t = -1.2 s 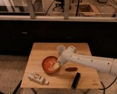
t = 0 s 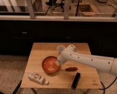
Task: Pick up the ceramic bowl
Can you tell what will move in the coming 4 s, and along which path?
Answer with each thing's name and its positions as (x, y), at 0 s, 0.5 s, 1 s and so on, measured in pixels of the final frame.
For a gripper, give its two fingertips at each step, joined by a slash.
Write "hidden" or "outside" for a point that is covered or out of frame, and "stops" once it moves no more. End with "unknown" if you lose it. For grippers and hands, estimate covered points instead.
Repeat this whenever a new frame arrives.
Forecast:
red-brown ceramic bowl: (51, 65) (51, 65) (51, 65) (51, 65) (51, 65) (51, 65) (51, 66) (51, 67) (51, 67)
robot's right gripper: (58, 65)/(57, 66) (59, 64)/(57, 66) (65, 62)/(58, 66) (66, 61)/(56, 64) (66, 62)/(56, 64) (64, 64)/(55, 66) (60, 66)/(57, 66) (58, 66)/(58, 66) (59, 64)/(58, 65)

